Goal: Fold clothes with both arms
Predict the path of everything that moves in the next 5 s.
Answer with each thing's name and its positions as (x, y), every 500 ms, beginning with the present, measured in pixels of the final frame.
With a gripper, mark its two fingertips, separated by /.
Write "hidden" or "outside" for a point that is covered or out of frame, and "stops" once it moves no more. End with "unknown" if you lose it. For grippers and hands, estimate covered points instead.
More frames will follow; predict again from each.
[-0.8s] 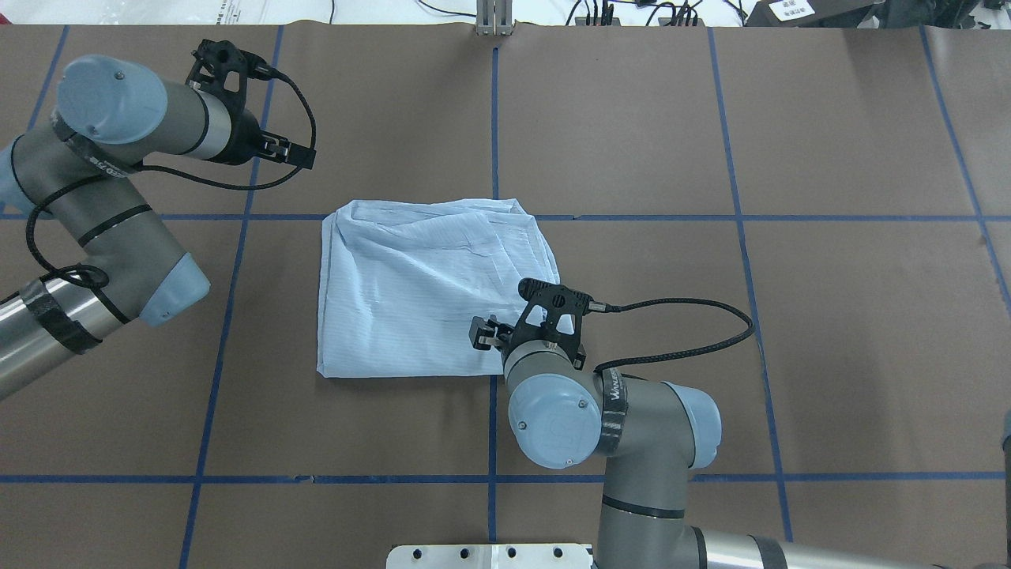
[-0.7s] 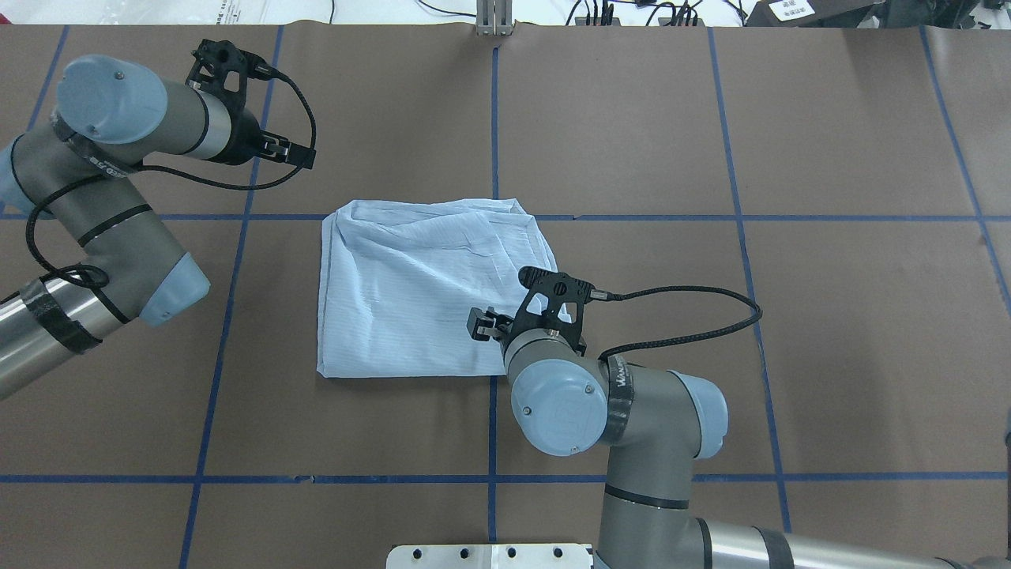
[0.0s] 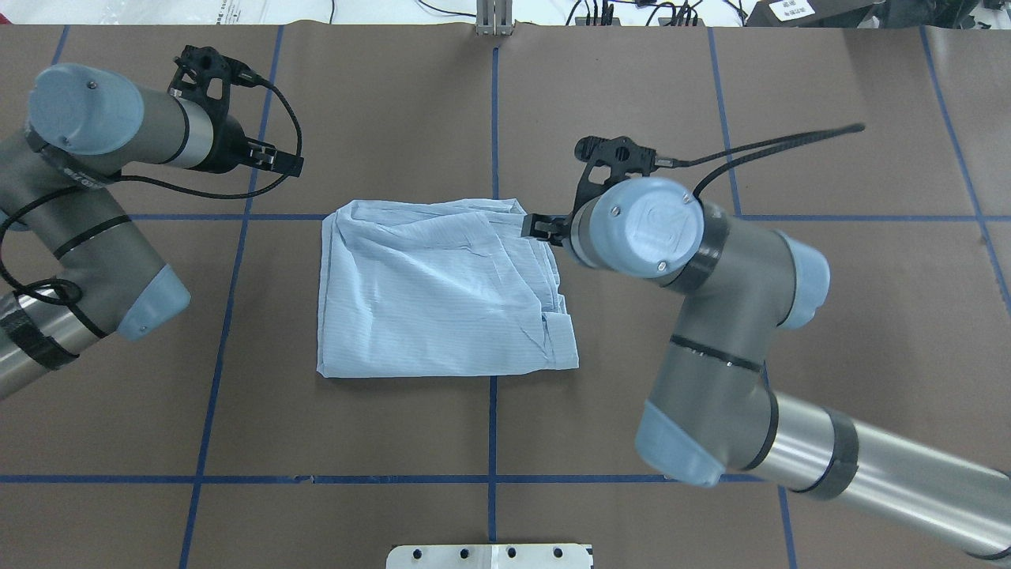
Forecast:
robot's left gripper: (247, 148)/(300, 166) (206, 164)/(258, 187) (70, 131)/(119, 171) outside outside outside outside stops
robot's right gripper: (542, 236)/(605, 248) (696, 163)/(760, 161) (920, 165)/(985, 147) outside outside outside outside outside outside outside outside

